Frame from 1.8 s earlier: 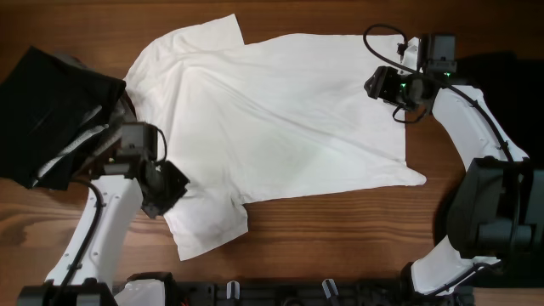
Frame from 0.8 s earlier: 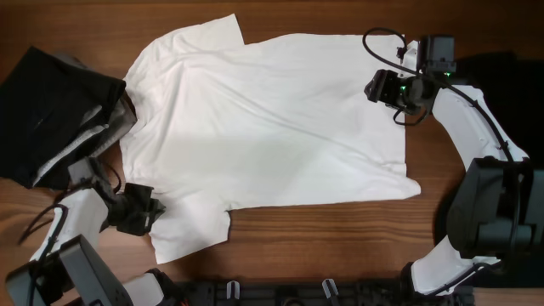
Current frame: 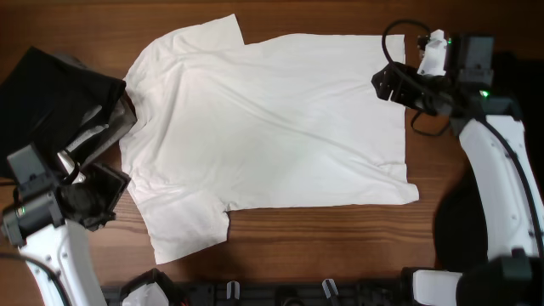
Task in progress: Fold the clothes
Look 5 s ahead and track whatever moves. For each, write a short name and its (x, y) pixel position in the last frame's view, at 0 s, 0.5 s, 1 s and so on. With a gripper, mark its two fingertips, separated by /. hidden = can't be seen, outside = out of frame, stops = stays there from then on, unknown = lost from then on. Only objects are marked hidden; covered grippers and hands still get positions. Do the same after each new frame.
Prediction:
robot's left gripper: (111, 200)/(125, 177) (116, 174)/(143, 156) (122, 176)/(156, 160) (131, 199)/(157, 173) (130, 198)/(156, 172) (129, 198)/(155, 172) (129, 199)/(155, 172) (147, 223)/(170, 194) (160, 240)/(173, 214) (170, 230)/(170, 229) (141, 213)/(141, 213)
robot's right gripper: (372, 82)/(402, 90) (358, 78)/(390, 88) (346, 93)/(374, 101) (381, 147)/(419, 170) (399, 193)/(417, 214) (400, 197)/(405, 203) (417, 176)/(417, 176) (414, 165)/(414, 166) (412, 164)/(412, 164) (413, 160)/(413, 160) (415, 168)/(415, 169)

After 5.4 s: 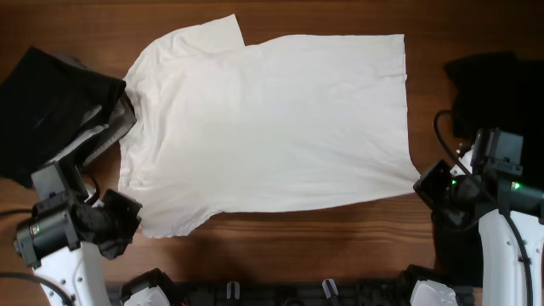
white t-shirt: (257, 128) (261, 132) (265, 137) (265, 137) (265, 137) (265, 137) (263, 136) (259, 134) stops
robot's left gripper: (138, 220)/(138, 220) (125, 201)/(125, 201) (142, 190)/(142, 190) (139, 193)/(140, 192) (139, 193)/(140, 193) (139, 194)/(140, 193) (140, 195)/(140, 195) (139, 215)/(155, 193) (160, 231)/(176, 206) (171, 237)/(179, 218) (176, 231)/(176, 230)
robot's right gripper: (416, 191)/(417, 192) (425, 172)/(427, 174) (394, 184)/(411, 200) (384, 221)/(398, 241) (384, 222)/(394, 238) (384, 226)/(393, 242) (397, 207)/(397, 207) (408, 176)/(408, 176) (408, 172)/(409, 173) stops

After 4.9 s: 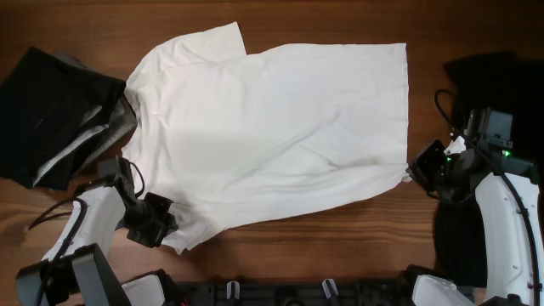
white t-shirt: (258, 133) (258, 134) (258, 133) (259, 126) (261, 118) (260, 110) (261, 106) stops
robot's left gripper: (176, 228)/(176, 228) (168, 247)/(184, 215) (176, 237)/(176, 237) (151, 202)/(151, 202) (147, 184)/(147, 184) (151, 146)/(151, 146) (161, 119)/(163, 118) (140, 164)/(159, 143) (131, 180)/(152, 159) stops
robot's right gripper: (408, 170)/(409, 171) (409, 170)/(409, 170) (409, 169)/(409, 170) (415, 173)/(416, 174) (408, 167)/(408, 168) (404, 129)/(405, 129) (401, 120)/(402, 121) (396, 127)/(411, 143) (401, 150)/(413, 163) (395, 148)/(407, 161) (393, 148)/(407, 161)

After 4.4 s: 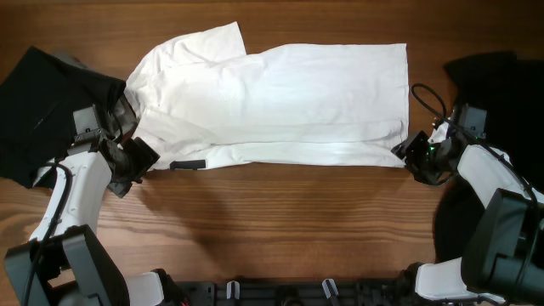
white t-shirt: (262, 105) (262, 106) (262, 106) (263, 106) (274, 111) (277, 112) (275, 125) (276, 131) stops
robot's left gripper: (131, 181)/(152, 159) (131, 183)/(154, 160) (131, 186)/(155, 161) (131, 193)/(158, 166) (132, 189)/(158, 162) (142, 171)/(156, 156) (139, 184)/(139, 184) (132, 190)/(146, 173) (165, 163)/(183, 153) (180, 166)/(182, 165) (180, 138)/(180, 138)
robot's right gripper: (395, 149)/(407, 162) (394, 148)/(407, 161) (393, 145)/(405, 156) (397, 160)/(397, 160) (431, 159)/(431, 159) (432, 161)/(433, 161) (439, 167)/(440, 167) (429, 158)/(448, 177) stops

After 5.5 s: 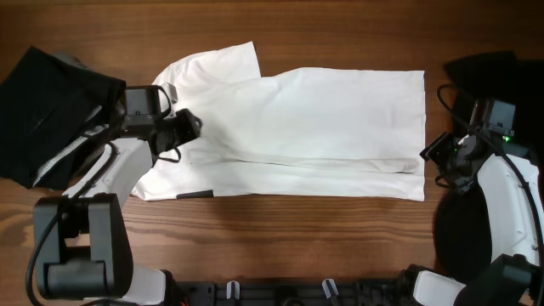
robot's left gripper: (190, 126)/(201, 121) (179, 143)/(185, 140) (181, 159)/(181, 159) (195, 139)/(195, 139) (193, 143)/(201, 138) (189, 156)/(195, 152) (198, 153)/(198, 153) (211, 125)/(211, 125) (212, 130)/(232, 124) (192, 134)/(192, 134) (191, 120)/(191, 120)

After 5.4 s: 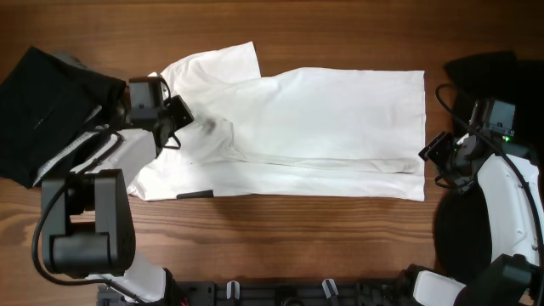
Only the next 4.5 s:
white t-shirt: (275, 131) (275, 131) (275, 131) (277, 133) (282, 140) (287, 145) stops
robot's left gripper: (180, 109)/(181, 109) (146, 137)/(172, 123) (149, 197)/(173, 179) (133, 206)/(152, 185) (137, 204)/(146, 194) (148, 203)/(148, 203) (133, 235)/(144, 216) (107, 206)/(125, 180) (168, 80)/(197, 74) (196, 107)/(224, 101)
robot's right gripper: (426, 154)/(446, 175) (414, 143)/(436, 160) (404, 177)/(424, 196) (406, 177)/(416, 188) (419, 208)/(420, 209) (423, 187)/(445, 209) (425, 151)/(449, 174) (410, 125)/(434, 144) (406, 106)/(428, 122) (408, 120)/(433, 140)

